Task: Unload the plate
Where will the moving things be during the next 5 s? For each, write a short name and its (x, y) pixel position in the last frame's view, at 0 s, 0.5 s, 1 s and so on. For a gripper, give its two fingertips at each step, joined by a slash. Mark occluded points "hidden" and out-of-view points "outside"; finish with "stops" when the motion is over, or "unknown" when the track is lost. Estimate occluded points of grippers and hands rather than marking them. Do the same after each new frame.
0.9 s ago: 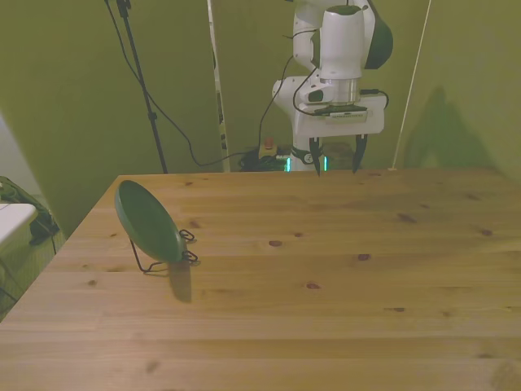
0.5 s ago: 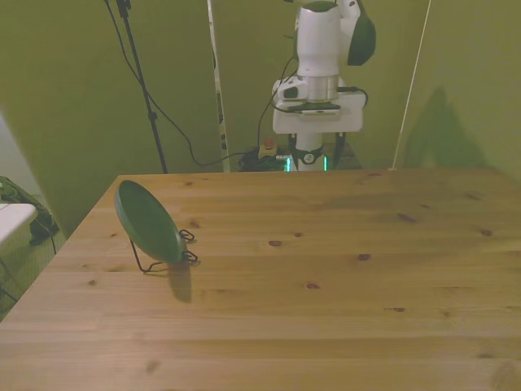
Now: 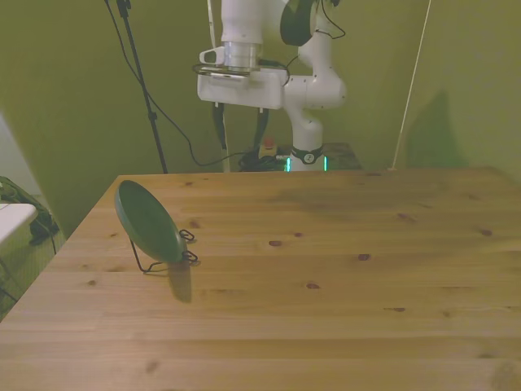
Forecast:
green plate: (150, 222) (150, 222) (150, 222) (150, 222) (150, 222) (150, 222) (150, 222) (150, 222) (151, 223) (147, 217) (175, 211)
gripper: (219, 140)/(249, 145) (190, 136)/(221, 143) (138, 133)/(167, 143) (110, 153)/(144, 166) (107, 169)/(145, 183) (106, 180)/(146, 197) (106, 181)/(145, 197) (114, 185)/(136, 194) (123, 189)/(128, 191) (119, 183)/(119, 183) (123, 158)/(123, 158)

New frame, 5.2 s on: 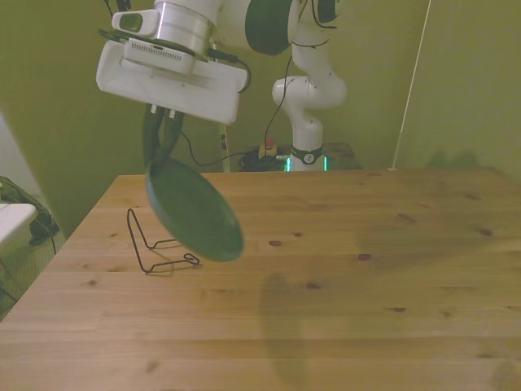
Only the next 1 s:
green plate: (195, 209) (289, 259) (322, 293)
gripper: (153, 169)/(153, 169) (235, 236)/(235, 236) (271, 284)/(271, 284)

